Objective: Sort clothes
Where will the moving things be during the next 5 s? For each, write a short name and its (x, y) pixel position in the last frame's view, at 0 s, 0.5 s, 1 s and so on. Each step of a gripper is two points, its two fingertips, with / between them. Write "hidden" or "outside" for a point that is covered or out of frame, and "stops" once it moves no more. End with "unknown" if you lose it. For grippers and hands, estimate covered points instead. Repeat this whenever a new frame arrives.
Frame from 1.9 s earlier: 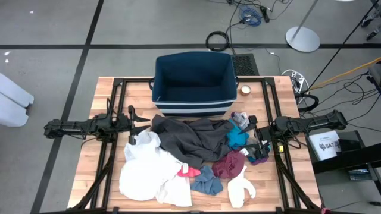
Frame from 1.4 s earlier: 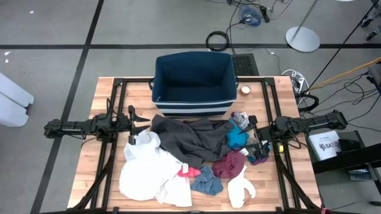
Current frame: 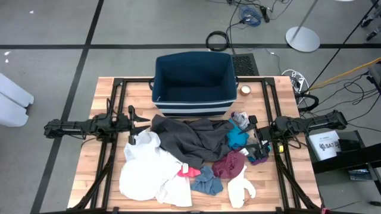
robot's left gripper: (151, 121)/(151, 127) (151, 121)/(151, 127) (151, 121)/(151, 127) (151, 121)/(151, 127) (150, 119)/(150, 125) (139, 108)/(138, 113) (161, 112)/(161, 118) (173, 128)/(172, 135) (171, 127)/(171, 134) (174, 129)/(174, 136) (176, 128)/(176, 135)
robot's right gripper: (241, 146)/(237, 135) (241, 146)/(237, 135) (240, 144)/(237, 132) (242, 141)/(241, 129) (249, 136)/(248, 123) (260, 131)/(258, 117) (249, 126)/(245, 115) (229, 137)/(225, 126) (220, 154)/(219, 143) (224, 153)/(225, 144) (222, 154)/(223, 151)

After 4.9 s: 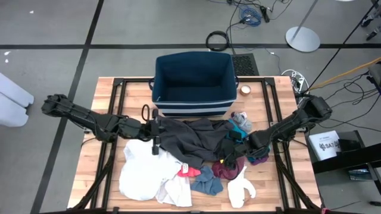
dark gray garment: (192, 139) (192, 137) (198, 136) (199, 136) (199, 137) (200, 137) (200, 138) (200, 138) (200, 139) (201, 137) (205, 140)
robot's left gripper: (176, 128)/(177, 135) (177, 128)/(177, 135) (177, 143)/(174, 150) (193, 147)/(192, 153) (202, 140)/(202, 147) (201, 140)/(201, 150) (203, 145)/(202, 158) (204, 151)/(201, 162) (203, 153)/(203, 154) (206, 140)/(206, 140) (201, 110)/(201, 111)
robot's right gripper: (222, 156)/(223, 149) (213, 145)/(213, 145) (219, 117)/(219, 117) (229, 115)/(229, 115) (225, 132)/(225, 132) (212, 149)/(212, 149) (204, 155)/(204, 155) (201, 157)/(201, 157) (205, 159)/(204, 155) (230, 150)/(230, 140) (236, 162)/(238, 153)

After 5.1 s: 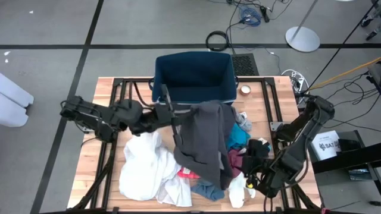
dark gray garment: (205, 140) (196, 130) (201, 136) (197, 133) (198, 133) (198, 133) (198, 133) (209, 141) (213, 147) (208, 148) (203, 148)
robot's left gripper: (199, 104)/(199, 105) (197, 100)/(197, 101) (198, 104)/(198, 105) (198, 104)/(198, 105) (200, 104)/(200, 105) (201, 101)/(201, 102) (200, 100)/(201, 101) (199, 103)/(199, 104) (186, 95)/(187, 96) (184, 128)/(184, 129) (182, 139)/(182, 139)
robot's right gripper: (236, 166)/(237, 156) (228, 171)/(229, 159) (214, 175)/(218, 158) (211, 174)/(215, 157) (208, 163)/(214, 146) (201, 158)/(209, 142) (200, 157)/(205, 148) (218, 166)/(218, 166) (235, 120)/(235, 120) (228, 146)/(228, 146) (220, 160)/(220, 160)

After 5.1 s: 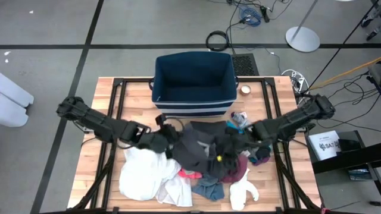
dark gray garment: (202, 148) (201, 147) (200, 148) (195, 148) (194, 148) (194, 148) (193, 143) (198, 132) (206, 114) (218, 83) (203, 62)
robot's left gripper: (182, 133)/(182, 133) (181, 135)/(182, 136) (181, 131)/(183, 140) (170, 123)/(173, 131) (161, 113)/(166, 120) (165, 118)/(170, 127) (166, 117)/(170, 126) (166, 115)/(171, 124) (171, 115)/(175, 124) (184, 126)/(186, 135) (188, 134)/(188, 144)
robot's right gripper: (219, 153)/(219, 153) (216, 147)/(216, 144) (208, 150)/(205, 140) (209, 151)/(206, 142) (207, 150)/(205, 142) (205, 144)/(205, 144) (201, 134)/(201, 134) (211, 120)/(211, 120) (222, 96)/(222, 96) (249, 51)/(249, 51) (219, 15)/(219, 15)

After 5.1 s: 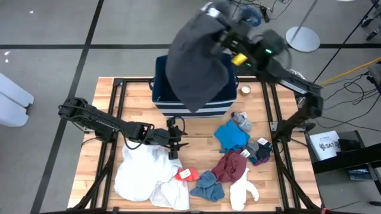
dark gray garment: (197, 59) (191, 71) (191, 78) (192, 83) stops
robot's left gripper: (188, 135)/(188, 144) (187, 138)/(188, 147) (187, 138)/(188, 147) (187, 138)/(188, 147) (187, 139)/(187, 148) (187, 139)/(188, 148) (188, 138)/(189, 147) (187, 140)/(187, 150) (178, 153)/(178, 162) (176, 161)/(175, 170) (174, 160)/(176, 169)
robot's right gripper: (208, 14)/(208, 13) (192, 35)/(193, 35) (201, 58)/(201, 58) (201, 89)/(201, 89) (201, 90)/(201, 90) (204, 93)/(206, 86) (206, 80)/(209, 71) (224, 110)/(222, 99) (239, 130)/(239, 117) (219, 158)/(218, 146) (215, 157)/(213, 146)

